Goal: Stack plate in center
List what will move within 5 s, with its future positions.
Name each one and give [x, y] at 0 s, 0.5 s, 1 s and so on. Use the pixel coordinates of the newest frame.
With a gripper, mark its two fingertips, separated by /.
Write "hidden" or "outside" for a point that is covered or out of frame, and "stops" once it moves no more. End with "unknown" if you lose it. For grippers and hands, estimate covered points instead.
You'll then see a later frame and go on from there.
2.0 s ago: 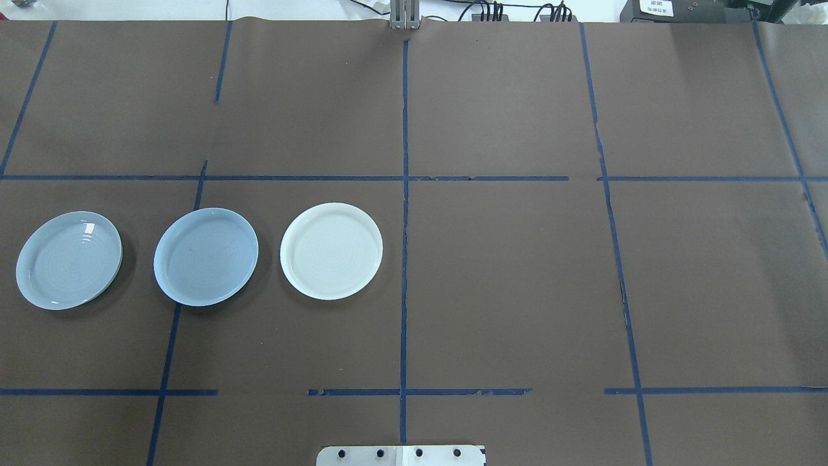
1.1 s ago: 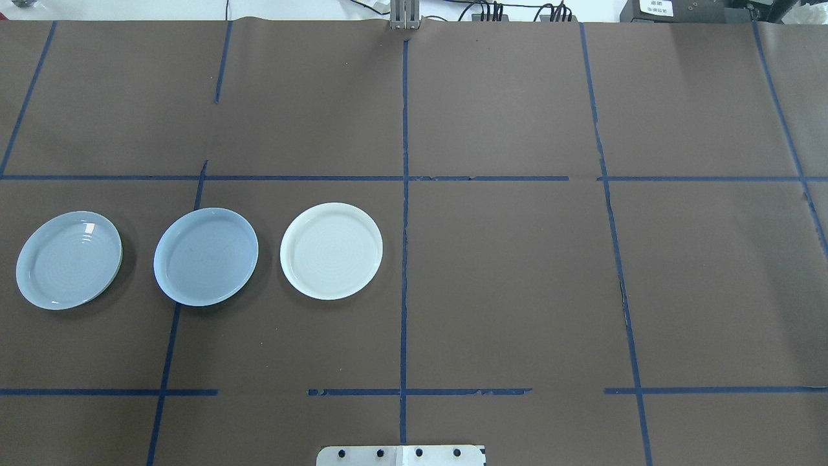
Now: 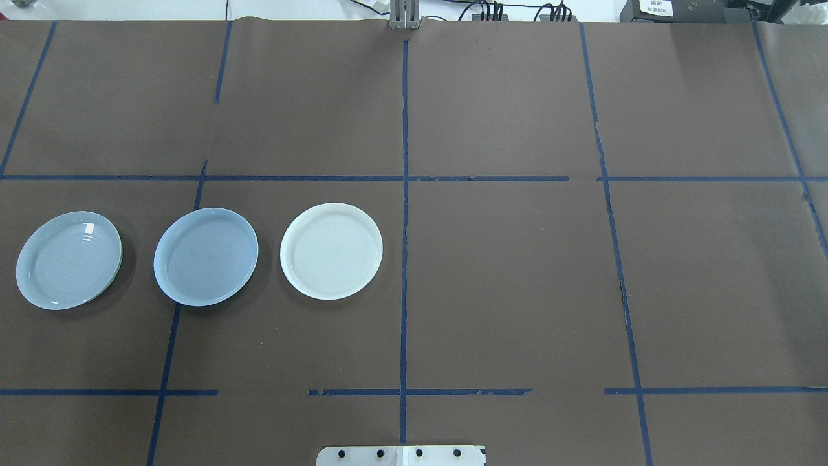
light blue plate: [69, 260] [69, 260] [69, 260] [74, 261] [84, 250] [78, 218] [130, 195] [190, 223] [201, 236] [196, 243] [198, 249]
robot gripper: outside [3, 230]/[0, 236] [40, 244]/[29, 247] [40, 250]/[32, 252] [40, 242]/[35, 245] [29, 212]/[25, 214] [80, 195]/[75, 197] [142, 223]/[137, 226] [154, 235]/[149, 238] [150, 242]/[144, 244] [151, 244]/[142, 248]

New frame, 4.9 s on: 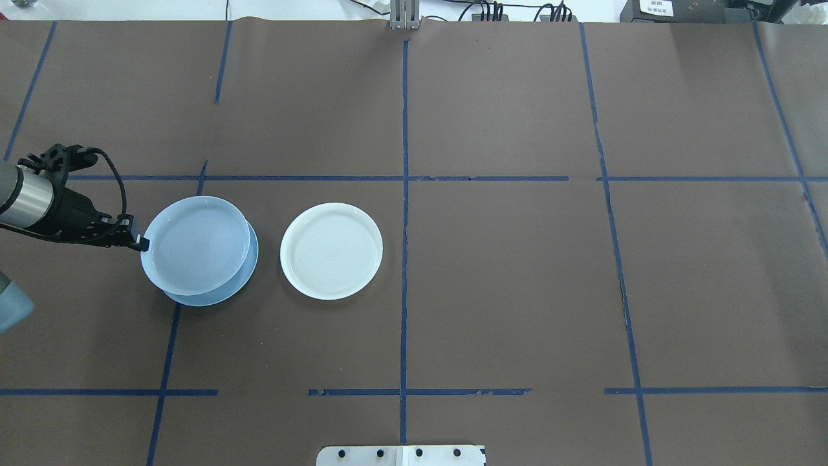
white plate: [331, 251] [331, 251] [331, 251] [331, 251] [331, 251] [331, 251] [332, 251] [333, 251] [335, 254] [340, 261] [313, 258]
robot gripper: [149, 245]/[144, 247] [160, 241]/[136, 248] [173, 223]/[133, 232] [224, 195]/[181, 208] [277, 227]/[235, 241] [309, 252]/[272, 265] [307, 264]/[280, 275] [301, 273]/[286, 279] [296, 275]/[290, 278] [295, 273]/[290, 276] [264, 263]/[258, 267]

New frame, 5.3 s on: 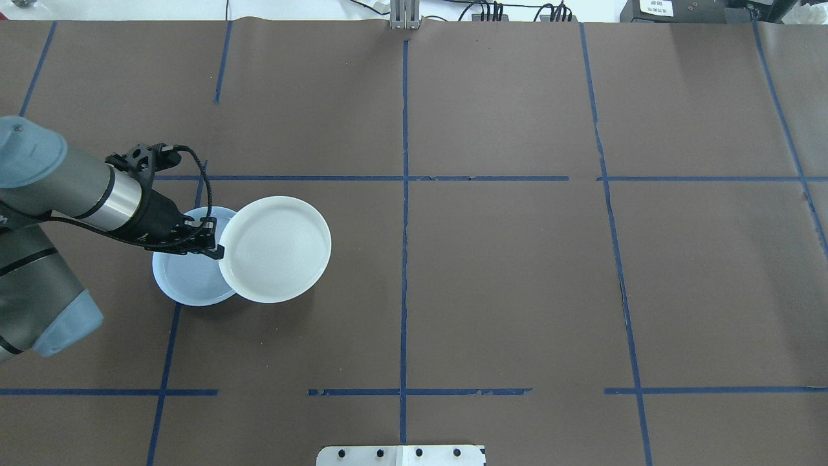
white plate: [274, 250] [219, 252] [197, 249] [195, 248] [201, 251] stops
robot gripper: [224, 252]/[219, 255] [170, 251]/[165, 254] [148, 246]/[143, 249] [147, 244]/[142, 248] [154, 245]/[146, 249] [159, 242]/[135, 247] [113, 209]/[72, 213] [69, 181]/[26, 183] outside outside outside

